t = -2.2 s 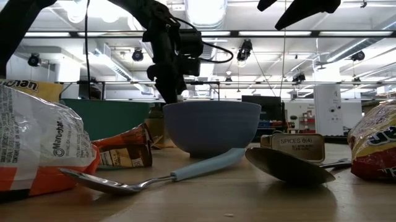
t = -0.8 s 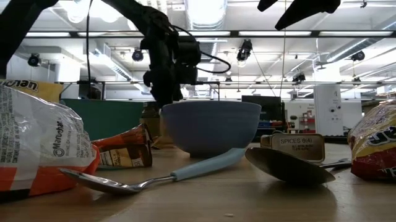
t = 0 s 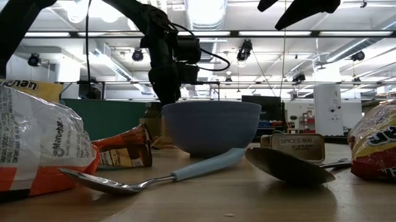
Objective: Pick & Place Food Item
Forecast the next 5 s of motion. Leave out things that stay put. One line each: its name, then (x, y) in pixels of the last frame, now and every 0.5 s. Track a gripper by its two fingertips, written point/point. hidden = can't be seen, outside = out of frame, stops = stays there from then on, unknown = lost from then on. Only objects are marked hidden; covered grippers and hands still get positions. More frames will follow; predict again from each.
robot's left gripper: (174, 120)/(172, 117) (174, 116)/(174, 113) (173, 113)/(173, 110) (174, 103)/(174, 101) (162, 76)/(159, 70) (144, 36)/(135, 21) (144, 31)/(134, 7) (151, 36)/(145, 18) (155, 22)/(154, 16) (153, 30)/(150, 22) (153, 37)/(147, 19)
robot's right gripper: (260, 11)/(276, 29) (260, 11)/(276, 29) (260, 11)/(276, 29) (260, 11)/(276, 29) (260, 11)/(276, 29) (264, 11)/(280, 25) (281, 16)/(300, 32) (295, 26)/(312, 45) (277, 2)/(295, 31) (280, 15)/(300, 44) (332, 52)/(365, 82)

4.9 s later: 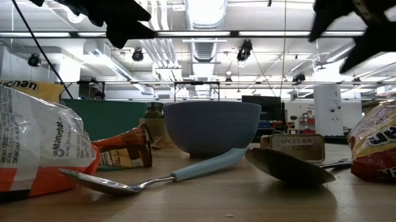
red and yellow ramen packet: (394, 141) (394, 141) (394, 141) (387, 144) (382, 147) stops
robot's left gripper: (154, 35)/(148, 18) (150, 42)/(144, 25) (150, 43)/(144, 25) (150, 43)/(144, 25) (149, 44)/(143, 27) (149, 45)/(142, 28) (149, 45)/(142, 28) (148, 45)/(142, 29) (147, 47)/(141, 31) stops
robot's right gripper: (312, 43)/(341, 73) outside outside outside outside outside outside outside outside outside outside

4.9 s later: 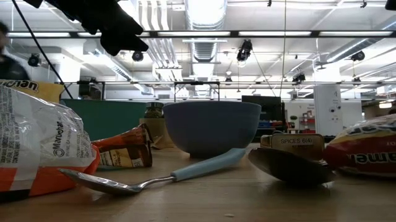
red and yellow ramen packet: (379, 147) (384, 146) (370, 123) (306, 20) (244, 6) (204, 19) (188, 23) (174, 18) (161, 11) (146, 6) (124, 8)
robot's left gripper: (147, 48)/(140, 32) (147, 48)/(140, 32) (147, 48)/(140, 32) (137, 30)/(113, 15) outside outside (166, 1)/outside (169, 11)/outside (164, 9)/outside (153, 3)/outside (146, 6)/(131, 1)

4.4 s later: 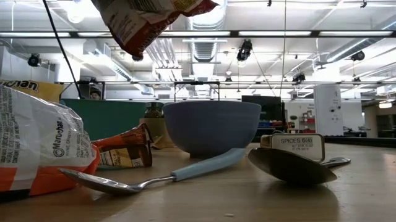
red and yellow ramen packet: (150, 6) (128, 7) (106, 9) (74, 22) (28, 54) (12, 65) (7, 78) (3, 91) (0, 102) hidden hidden
robot's left gripper: (155, 4)/outside (147, 3)/outside (131, 17)/(117, 9) (53, 10)/outside (11, 62)/outside outside outside outside outside outside outside
robot's right gripper: outside outside outside outside outside outside outside/(248, 9) outside stops

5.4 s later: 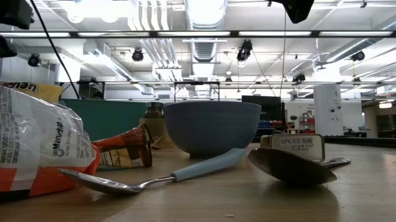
robot's left gripper: outside outside outside outside outside (14, 60)/(8, 58) (94, 66)/(90, 64) (123, 88)/(110, 83) (125, 117)/(112, 117) (125, 142)/(112, 147) (118, 152)/(108, 155)
robot's right gripper: outside outside outside outside outside outside outside outside outside/(257, 14) outside/(266, 19) outside/(266, 19)

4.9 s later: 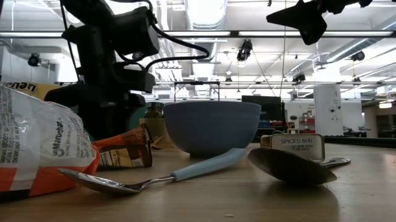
metal spoon with pale handle: (118, 150) (115, 149) (115, 143) (113, 124) (106, 96) (113, 90) (120, 85) (123, 85) (113, 102) hidden hidden
yellow Maruchan packet: (24, 113) (13, 113) (7, 113) stops
robot's left gripper: (122, 149)/(108, 154) (108, 160)/(107, 160) (109, 149)/(109, 149) (120, 119)/(120, 119) (112, 99)/(112, 99) (108, 117)/(108, 117) (124, 86)/(124, 86) (126, 86)/(126, 86) (118, 103)/(118, 103) (120, 121)/(120, 121) (116, 129)/(116, 129)

